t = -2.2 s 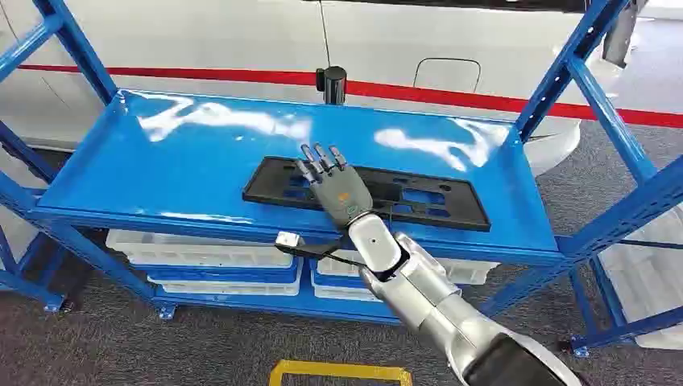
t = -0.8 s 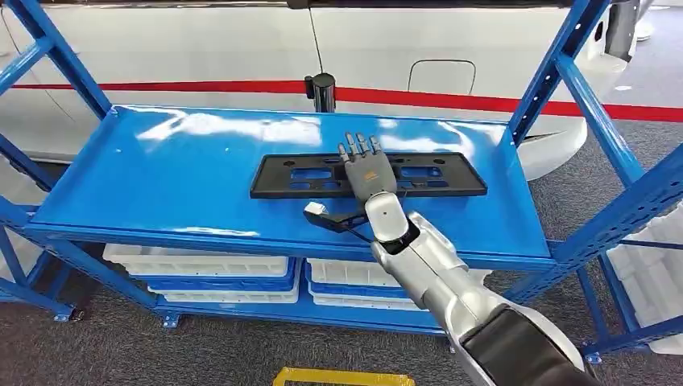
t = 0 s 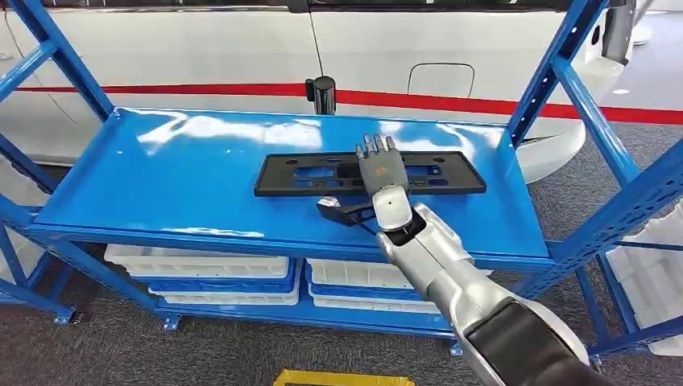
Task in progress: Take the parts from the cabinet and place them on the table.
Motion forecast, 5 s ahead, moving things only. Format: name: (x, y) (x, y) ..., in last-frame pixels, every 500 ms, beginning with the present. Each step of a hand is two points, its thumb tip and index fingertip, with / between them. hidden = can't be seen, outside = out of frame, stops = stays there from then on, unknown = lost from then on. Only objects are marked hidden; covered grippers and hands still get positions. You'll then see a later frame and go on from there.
black plastic license plate bracket: (369, 173) (369, 173) (367, 173) (371, 165) (398, 123) (422, 90) (432, 89) (428, 95) (421, 97) (414, 104) (414, 108)
right robot hand: (361, 174)/(359, 147) (362, 175)/(366, 155) (356, 180)/(361, 162) (356, 181)/(363, 167) (375, 165)/(399, 162) (389, 156)/(427, 159) (381, 174)/(425, 166) (378, 180)/(422, 170) (374, 182)/(418, 171) (369, 187)/(411, 175) (368, 190)/(410, 177)

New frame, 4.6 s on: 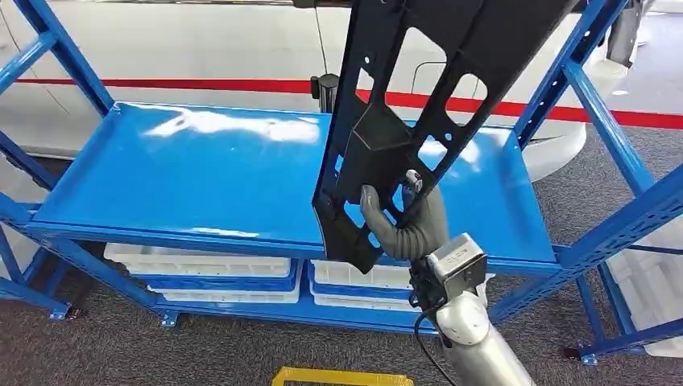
black plastic license plate bracket: (413, 106) (414, 108) (412, 110) (419, 106) (423, 104) (436, 107) (457, 110) (479, 109) (501, 109) (504, 108) (495, 120)
right robot hand: (368, 189)/(410, 176) (368, 191)/(410, 178) (367, 194)/(409, 181) (371, 189)/(413, 177) (374, 185)/(417, 174) (380, 187)/(424, 179) (395, 186)/(440, 182) (414, 180)/(460, 182) (433, 175)/(479, 181) (438, 175)/(484, 183) (427, 188)/(474, 193)

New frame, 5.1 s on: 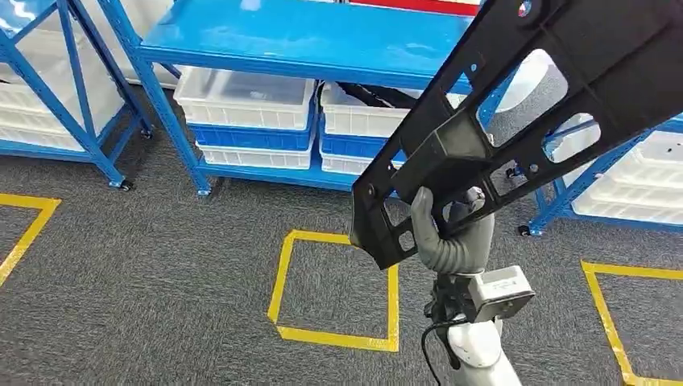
black plastic license plate bracket: (492, 123) (492, 129) (486, 134) (486, 135) (485, 136) (482, 139) (480, 142) (481, 146) (488, 151) (497, 155) (507, 159)
right robot hand: (424, 191)/(472, 195) (424, 198)/(470, 204) (417, 204)/(463, 206) (416, 206)/(461, 208) (416, 208)/(461, 210) (416, 211)/(460, 214) (415, 214)/(459, 219) (416, 221)/(459, 227) (418, 234)/(462, 240) (425, 241)/(470, 248) (436, 244)/(481, 253)
seated person's hand: outside outside outside outside outside outside outside outside outside (58, 96)/(73, 103) (110, 74)/(122, 82)

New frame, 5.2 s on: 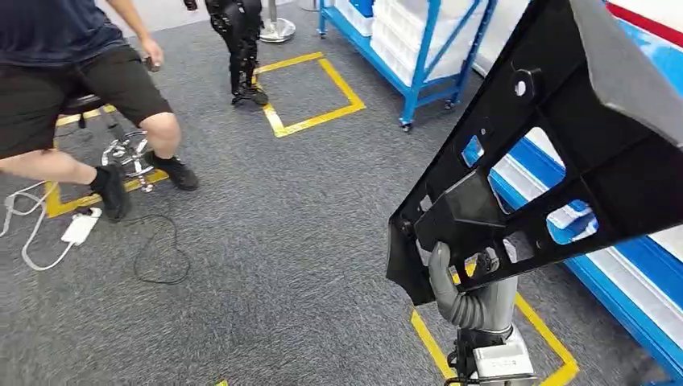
seated person's hand: (145, 60)/(156, 68) (212, 46)/(220, 54) (279, 37)/(285, 45) (349, 36)/(355, 45) (419, 39)/(423, 49) (470, 47)/(472, 57) outside outside outside outside outside

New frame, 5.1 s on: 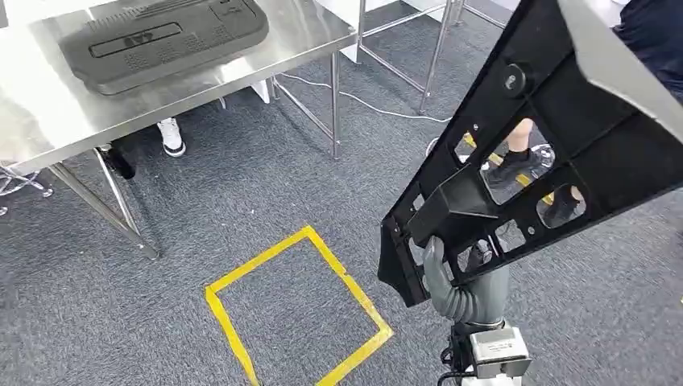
black plastic license plate bracket: (504, 157) (504, 159) (500, 160) (497, 160) (494, 160) (491, 160) (487, 162) (485, 164) (482, 165) stops
right robot hand: (434, 239)/(479, 246) (436, 242)/(480, 248) (434, 243)/(478, 248) (432, 243)/(476, 247) (431, 242)/(475, 246) (430, 242)/(473, 246) (428, 244)/(472, 248) (426, 246)/(470, 249) (423, 247)/(467, 250) stops

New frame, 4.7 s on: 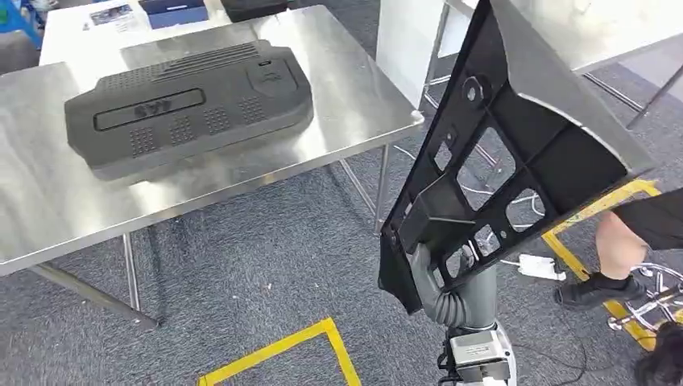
black plastic license plate bracket: (479, 166) (477, 168) (475, 171) (476, 171) (420, 176) (427, 204) (415, 182) (415, 182) (414, 182) (413, 183) (409, 189)
right robot hand: (420, 246)/(464, 250) (419, 248)/(463, 252) (418, 250)/(462, 252) (419, 251)/(463, 253) (422, 252)/(458, 241) (439, 229)/(446, 223) (444, 225)/(452, 211) (445, 227)/(454, 213) (446, 228)/(455, 214) (446, 230)/(455, 216) (439, 235)/(449, 218)

